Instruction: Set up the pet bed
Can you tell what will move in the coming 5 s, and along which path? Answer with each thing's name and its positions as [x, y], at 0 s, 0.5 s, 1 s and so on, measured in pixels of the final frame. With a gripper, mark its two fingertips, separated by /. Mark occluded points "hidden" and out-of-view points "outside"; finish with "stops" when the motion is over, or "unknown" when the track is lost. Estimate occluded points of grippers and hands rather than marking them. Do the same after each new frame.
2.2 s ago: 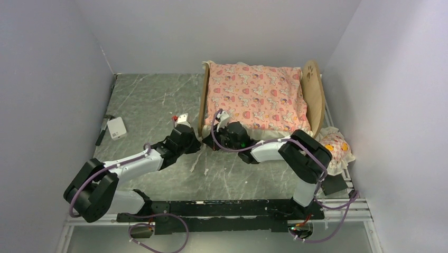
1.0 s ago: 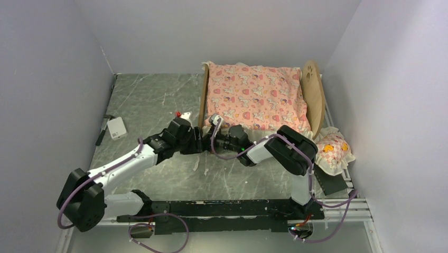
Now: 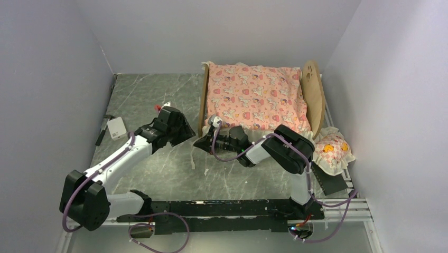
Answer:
robot's left gripper: [184, 139]/[194, 134] [190, 144]/[193, 141] [192, 141]/[192, 141] [192, 141]/[192, 141] [191, 140]/[191, 140] [196, 125]/[196, 125] [195, 113]/[195, 113] [193, 125]/[193, 125] [197, 128]/[197, 128] stops
robot's right gripper: [194, 144]/[194, 144] [194, 145]/[194, 145] [195, 146]/[197, 143] [187, 166]/[192, 159] [192, 160]/[192, 160] [197, 161]/[197, 161] [207, 160]/[207, 160] [211, 163]/[213, 161] [205, 139]/[214, 135] [203, 136]/[210, 135] [207, 130]/[207, 130]

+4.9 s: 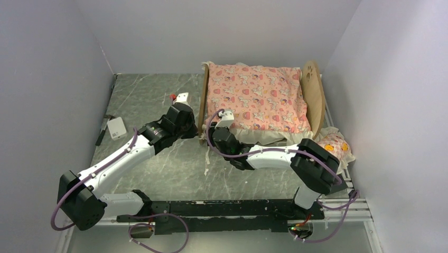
robot's left gripper: [197, 129]/[197, 129] [195, 129]/[195, 129] [192, 129]/[192, 129] [193, 131]/[193, 131] [194, 130]/[194, 130] [191, 126]/[191, 126] [195, 105]/[195, 105] [198, 103]/[198, 103] [192, 107]/[192, 107] [191, 151]/[192, 151] [190, 159]/[203, 156]
robot's right gripper: [206, 131]/[207, 131] [216, 128]/[216, 128] [223, 130]/[223, 130] [216, 152]/[223, 148] [201, 155]/[211, 148] [206, 149]/[206, 149] [203, 150]/[203, 150] [210, 149]/[210, 149] [203, 152]/[204, 152] [208, 152]/[216, 148] [242, 133]/[257, 130]

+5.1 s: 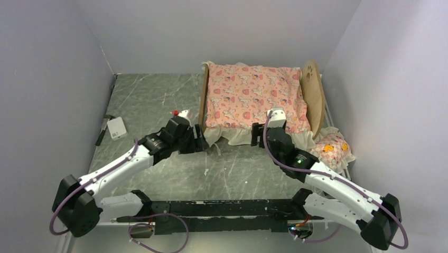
wooden pet bed frame: [262, 100] [262, 100] [262, 100] [262, 100] [262, 100] [262, 100] [243, 109] [227, 115] [220, 117] [213, 118] [211, 118]
pink patterned mattress with cream ruffle and ties: [256, 104] [256, 104] [256, 104] [255, 105] [254, 105] [254, 105] [237, 114] [223, 120] [217, 121] [210, 123] [209, 123]
robot's left gripper: [195, 149]/[208, 147] [205, 144]/[210, 144] [208, 142]/[208, 142] [196, 143]/[197, 143] [181, 117]/[198, 116] [194, 98]/[208, 97] [189, 110]/[189, 110] [171, 146]/[174, 145] [160, 114]/[180, 113] [158, 93]/[174, 88] [163, 98]/[174, 91]
robot's right gripper: [252, 130]/[269, 128] [267, 125]/[285, 125] [273, 124]/[292, 125] [284, 117]/[304, 119] [309, 99]/[329, 105] [316, 103]/[325, 106] [308, 101]/[309, 102] [272, 78]/[274, 77] [278, 87]/[294, 89] [259, 123]/[268, 132] [253, 116]/[259, 127]

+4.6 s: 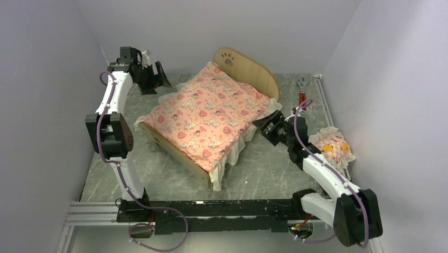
wooden pet bed frame: [211, 118] [211, 118] [209, 117] [214, 117] [214, 118] [214, 118] [213, 118] [213, 119] [215, 117] [219, 114] [223, 110]
pink patterned mattress with cream ruffle and ties: [209, 123] [209, 123] [207, 122] [212, 123] [212, 123] [210, 123] [210, 123] [211, 124] [214, 121] [220, 116] [226, 110]
robot's left gripper: [158, 93]/[172, 87] [166, 104]/[176, 98] [170, 109]/[173, 107] [174, 134]/[176, 133] [162, 142]/[176, 135] [144, 102]/[162, 98] [152, 68]/[169, 70] [165, 65]/[175, 68] [161, 76]/[166, 78] [144, 100]/[149, 101] [162, 113]/[165, 113]
robot's right gripper: [254, 122]/[262, 132] [252, 116]/[259, 127] [247, 108]/[255, 119] [238, 91]/[248, 99] [253, 91]/[264, 98] [269, 122]/[283, 129] [263, 151]/[277, 159] [256, 156]/[268, 164] [257, 143]/[270, 152] [259, 110]/[273, 117] [256, 76]/[270, 80]

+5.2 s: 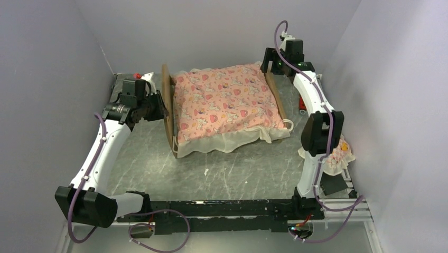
pink patterned mattress with cream ruffle and ties: [229, 108] [232, 107] [235, 105] [237, 103] stops
robot's left gripper: [166, 115]/[170, 114] [174, 115]/[178, 114] [166, 120]/[181, 117] [155, 147]/[172, 144] [161, 154]/[176, 150] [169, 153]/[182, 150] [177, 138]/[188, 140] [198, 134]/[207, 142] [199, 132]/[206, 139] [198, 131]/[202, 136] [198, 130]/[203, 134]
robot's right gripper: [262, 68]/[277, 70] [237, 103]/[254, 96] [198, 149]/[213, 139] [189, 153]/[204, 147] [199, 146]/[200, 146] [203, 140]/[203, 140] [207, 132]/[207, 132] [211, 129]/[211, 129] [211, 130]/[211, 129] [215, 128]/[215, 128] [216, 126]/[216, 126]

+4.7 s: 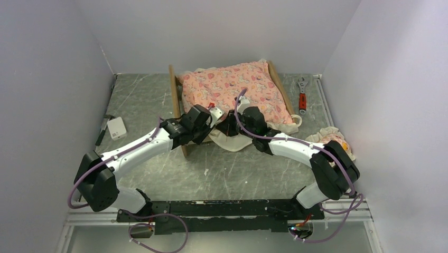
robot's left gripper: [198, 132]/[202, 136] [197, 131]/[199, 133] [206, 115]/[206, 115] [193, 125]/[201, 131] [202, 130]/[211, 134] [204, 124]/[212, 127] [193, 124]/[199, 125] [196, 128]/[206, 130] [202, 129]/[212, 131] [202, 126]/[207, 127] [198, 129]/[204, 130]

